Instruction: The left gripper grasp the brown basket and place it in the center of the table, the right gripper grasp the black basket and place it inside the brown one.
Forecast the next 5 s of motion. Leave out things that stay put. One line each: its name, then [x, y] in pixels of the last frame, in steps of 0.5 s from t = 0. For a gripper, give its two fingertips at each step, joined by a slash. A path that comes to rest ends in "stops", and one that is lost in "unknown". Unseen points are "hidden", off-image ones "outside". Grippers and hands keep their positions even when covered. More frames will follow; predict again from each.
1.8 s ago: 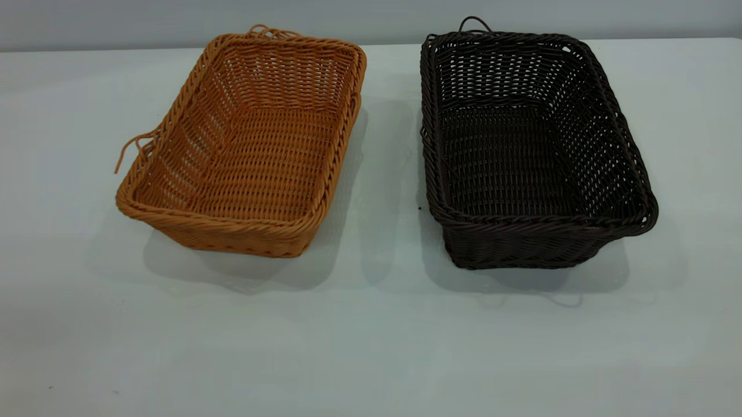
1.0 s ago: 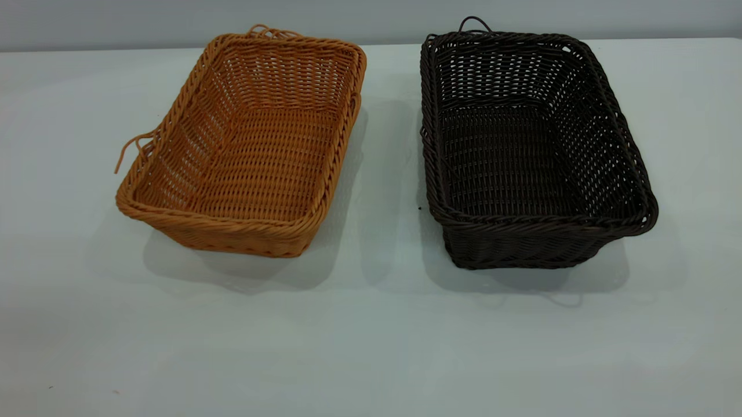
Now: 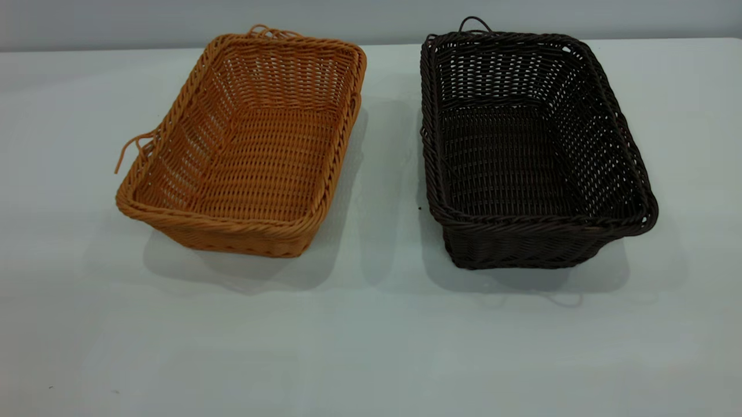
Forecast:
brown wicker basket: [247, 144] [247, 144] [247, 144] [247, 144] [251, 130] [256, 112] [258, 88] [256, 86] [231, 94] [301, 132] [370, 168]
black wicker basket: [530, 149] [530, 149] [530, 149] [530, 149] [530, 149] [530, 149] [530, 149] [528, 148] [585, 84] [648, 45] [681, 24]
left gripper: outside outside outside [133, 78]/[196, 85] [153, 77]/[200, 83] [177, 77]/[205, 81] [190, 57]/[207, 60] [190, 51]/[206, 53] [181, 40]/[193, 45] [278, 73]/[291, 79] [353, 96]/[370, 104]
right gripper: outside outside outside outside outside outside [536, 179]/[582, 264] [528, 197]/[555, 258] [652, 128]/[664, 153] outside outside

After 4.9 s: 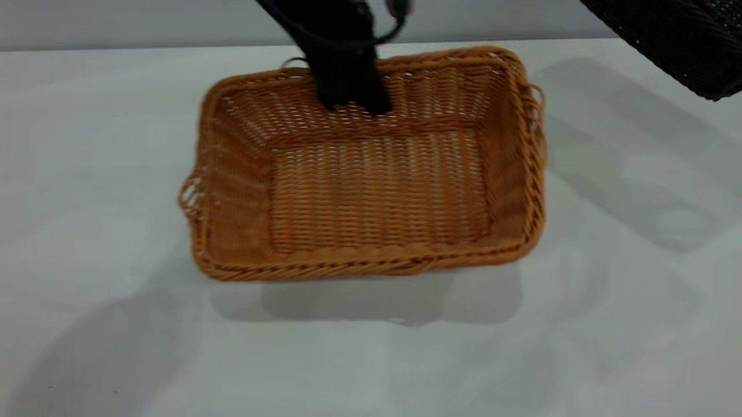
brown wicker basket: [369, 166] [372, 174] [376, 182] [379, 190] [380, 191] stops
black wicker basket: [693, 21] [644, 35] [594, 48] [545, 62] [485, 88] [424, 114] [388, 140] [387, 156] stops
left gripper: [366, 104]/[381, 112] [309, 70]/[333, 78] [251, 36]/[285, 45] [194, 1]/[237, 11] outside outside outside outside outside outside outside

